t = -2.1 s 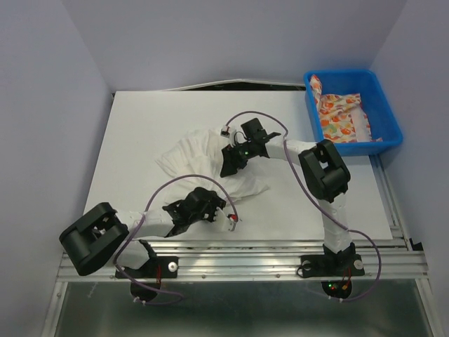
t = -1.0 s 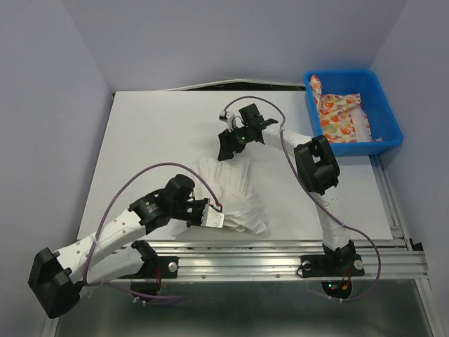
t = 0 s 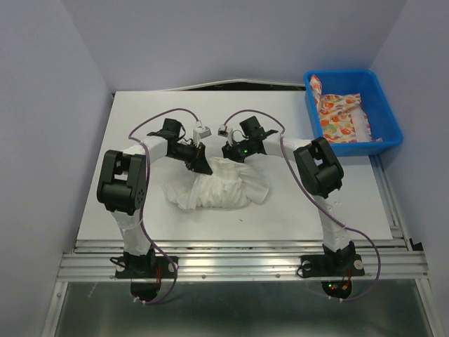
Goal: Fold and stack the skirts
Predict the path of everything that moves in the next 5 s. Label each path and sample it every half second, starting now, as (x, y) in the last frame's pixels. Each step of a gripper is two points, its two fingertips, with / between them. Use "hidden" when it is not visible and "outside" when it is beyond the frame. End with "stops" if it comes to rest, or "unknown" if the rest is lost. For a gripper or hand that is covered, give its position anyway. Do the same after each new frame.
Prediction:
white skirt: (217, 185) (216, 185) (216, 185) (215, 184) (213, 183) (211, 182) (210, 181) (202, 167) (154, 140) (145, 133) (144, 130)
robot's left gripper: (213, 172)/(213, 172) (213, 174)/(213, 175) (213, 175)/(213, 175) (212, 174)/(212, 174) (200, 165)/(204, 165) (169, 147)/(179, 156) (205, 163)/(221, 174) (205, 164)/(214, 167) (146, 139)/(163, 142) (136, 126)/(152, 133) (118, 75)/(140, 85)
robot's right gripper: (220, 174)/(222, 171) (223, 165)/(228, 158) (237, 135)/(247, 130) (224, 169)/(231, 162) (228, 174)/(228, 173) (227, 173)/(228, 173) (227, 173)/(227, 173) (227, 155)/(241, 153) (253, 140)/(270, 137) (256, 149)/(273, 146) (286, 115)/(306, 112)

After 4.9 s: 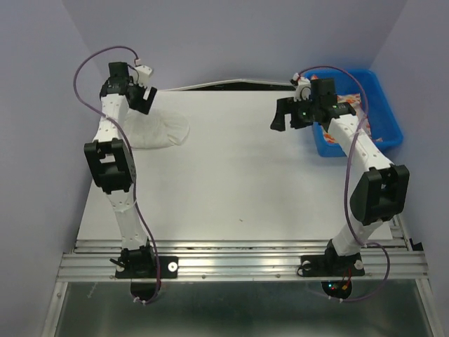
orange floral skirt: (341, 117) (341, 117) (341, 117) (341, 117) (344, 107) (346, 88) (327, 94) (296, 128) (264, 162) (248, 177) (242, 173)
robot's left gripper: (129, 102)/(148, 110) (130, 89)/(155, 98) (143, 135)/(166, 138) (143, 140)/(166, 142) (144, 139)/(167, 141) (134, 117)/(159, 119) (128, 114)/(154, 118) (134, 122)/(160, 129) (141, 147)/(164, 153) (153, 156)/(171, 163) (185, 161)/(194, 179)
robot's right gripper: (270, 127)/(289, 123) (340, 83)/(361, 87) (326, 112)/(345, 118) (335, 115)/(345, 118) (340, 95)/(340, 95) (363, 36)/(363, 36) (375, 4)/(375, 4) (293, 88)/(293, 88) (233, 135)/(240, 132) (248, 156)/(264, 142) (277, 204)/(286, 191)

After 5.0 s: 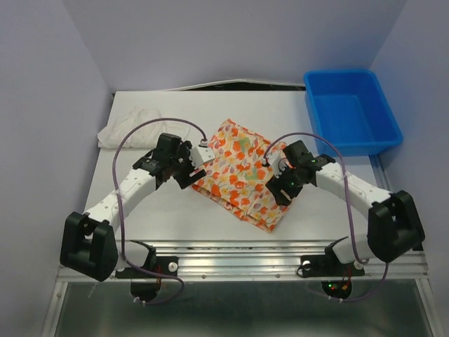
orange floral skirt: (242, 173) (243, 163) (241, 159) (235, 159) (232, 160) (232, 159) (234, 159) (235, 160) (236, 161) (237, 161) (232, 153)
robot's left gripper: (185, 161)/(194, 179) (200, 167)/(200, 187) (202, 173)/(202, 180) (190, 164)/(190, 164) (190, 176)/(190, 176) (191, 175)/(191, 176) (187, 175)/(190, 182) (169, 177)/(170, 190) (179, 177)/(175, 189) (184, 188)/(184, 188) (169, 130)/(169, 130)
robot's right gripper: (277, 204)/(286, 191) (278, 195)/(287, 183) (274, 179)/(285, 163) (278, 202)/(287, 186) (273, 201)/(274, 182) (261, 217)/(257, 202) (255, 210)/(255, 210) (264, 201)/(264, 201) (272, 200)/(272, 200) (276, 200)/(276, 200) (285, 150)/(285, 150)

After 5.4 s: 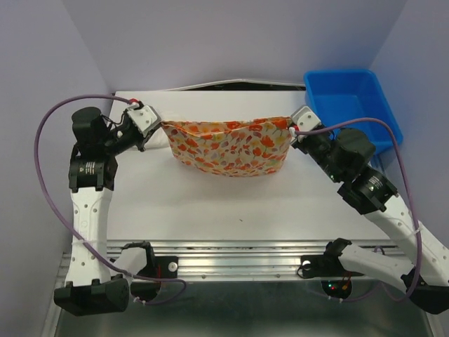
orange floral skirt: (228, 145) (231, 109) (234, 65) (240, 144) (242, 166) (241, 167) (242, 174) (241, 180) (238, 182) (231, 191) (229, 201)
robot's left gripper: (162, 121)/(162, 121) (171, 94)/(171, 94) (172, 54)/(172, 54) (192, 180)/(192, 180) (180, 182)/(180, 203) (191, 170)/(196, 178) (196, 178)/(201, 182) (199, 144)/(206, 150) (196, 156)/(203, 163) (205, 188)/(207, 191) (201, 177)/(205, 186)
robot's right gripper: (296, 116)/(296, 116) (298, 87)/(298, 87) (302, 49)/(302, 49) (296, 170)/(296, 170) (304, 204)/(307, 178) (284, 164)/(292, 151) (278, 188)/(283, 175) (252, 227)/(252, 214) (267, 184)/(273, 174) (265, 211)/(269, 199) (270, 189)/(275, 178)

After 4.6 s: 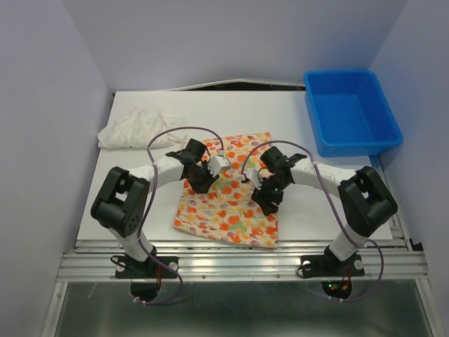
orange floral skirt: (230, 192) (229, 202) (229, 202) (229, 202) (230, 202) (231, 200) (232, 199) (238, 190) (234, 163) (235, 179) (234, 180)
robot's left gripper: (206, 190)/(208, 193) (201, 160)/(205, 170) (197, 133)/(200, 138) (196, 141)/(199, 145) (195, 148)/(197, 151) (190, 134)/(194, 140) (191, 148)/(193, 151) (195, 147)/(195, 147) (187, 122)/(187, 122) (189, 180)/(189, 180) (190, 188)/(190, 188)
robot's right gripper: (264, 215)/(267, 204) (272, 167)/(279, 156) (268, 141)/(276, 134) (269, 148)/(273, 142) (271, 145)/(271, 145) (271, 143)/(271, 143) (271, 141)/(271, 141) (272, 130)/(272, 130) (278, 115)/(278, 115) (283, 167)/(283, 167) (279, 181)/(279, 181)

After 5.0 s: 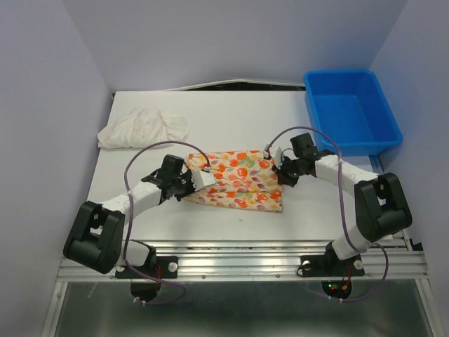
robot's left gripper: (190, 189)/(190, 189) (187, 179)/(187, 179) (182, 180)/(187, 200) (191, 176)/(193, 182) (192, 191)/(193, 193) (235, 214)/(235, 219) (222, 167)/(231, 190) (223, 188)/(227, 204) (242, 189)/(247, 204) (257, 179)/(263, 189) (255, 177)/(259, 183)
robot's right gripper: (279, 182)/(279, 182) (281, 169)/(281, 169) (281, 206)/(285, 192) (269, 180)/(273, 172) (271, 192)/(275, 187) (256, 153)/(261, 147) (256, 142)/(269, 129) (266, 166)/(278, 165) (271, 164)/(279, 167) (269, 162)/(273, 164) (270, 163)/(271, 164)

